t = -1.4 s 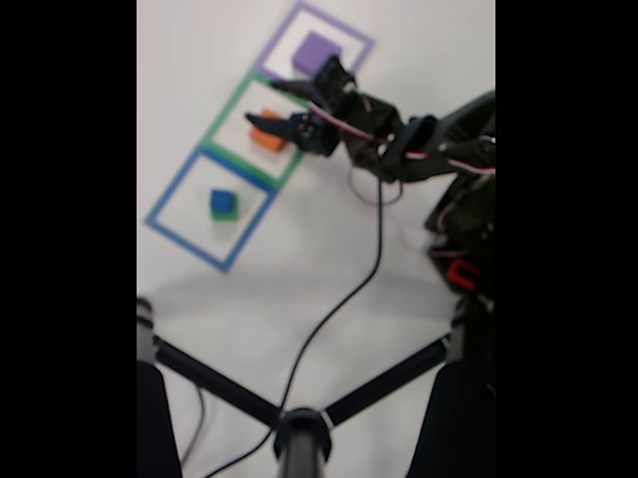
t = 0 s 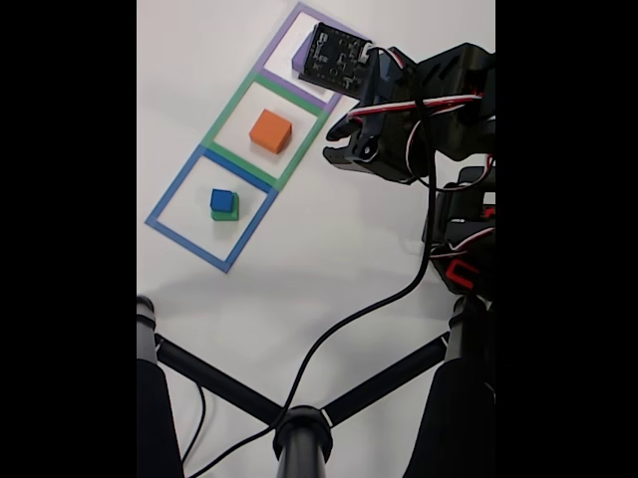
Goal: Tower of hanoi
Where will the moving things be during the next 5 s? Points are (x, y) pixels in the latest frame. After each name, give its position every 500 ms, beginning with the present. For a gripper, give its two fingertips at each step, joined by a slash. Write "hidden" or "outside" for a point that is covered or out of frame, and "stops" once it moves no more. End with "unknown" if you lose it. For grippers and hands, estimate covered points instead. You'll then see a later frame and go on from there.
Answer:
small blue cube: (222, 200) (222, 200) (222, 200) (222, 200) (222, 200) (222, 200) (222, 200) (222, 200) (222, 200) (223, 196) (204, 180)
black robot gripper: (323, 151)/(326, 138) (277, 189)/(288, 143) (247, 217)/(262, 152) (240, 227)/(253, 163) (223, 232)/(234, 169) (208, 239)/(216, 176) (209, 241)/(217, 181) (212, 225)/(221, 184) (212, 215)/(219, 184) (212, 207)/(219, 183) (193, 191)/(200, 167)

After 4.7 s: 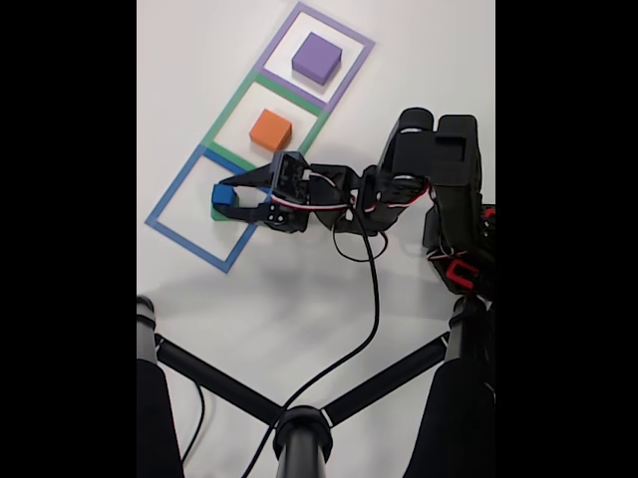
small blue cube: (223, 195) (206, 166) (248, 118) (310, 69) (372, 19) (384, 16) (358, 28) (342, 34) (332, 37) (324, 41) (322, 46)
black robot gripper: (212, 204)/(218, 182) (195, 178)/(202, 152) (236, 133)/(246, 105) (296, 82)/(314, 56) (355, 30)/(382, 7) (367, 25)/(395, 5) (343, 34)/(368, 18) (328, 38)/(352, 25) (319, 40)/(341, 28) (311, 43)/(333, 32) (307, 49)/(329, 37)

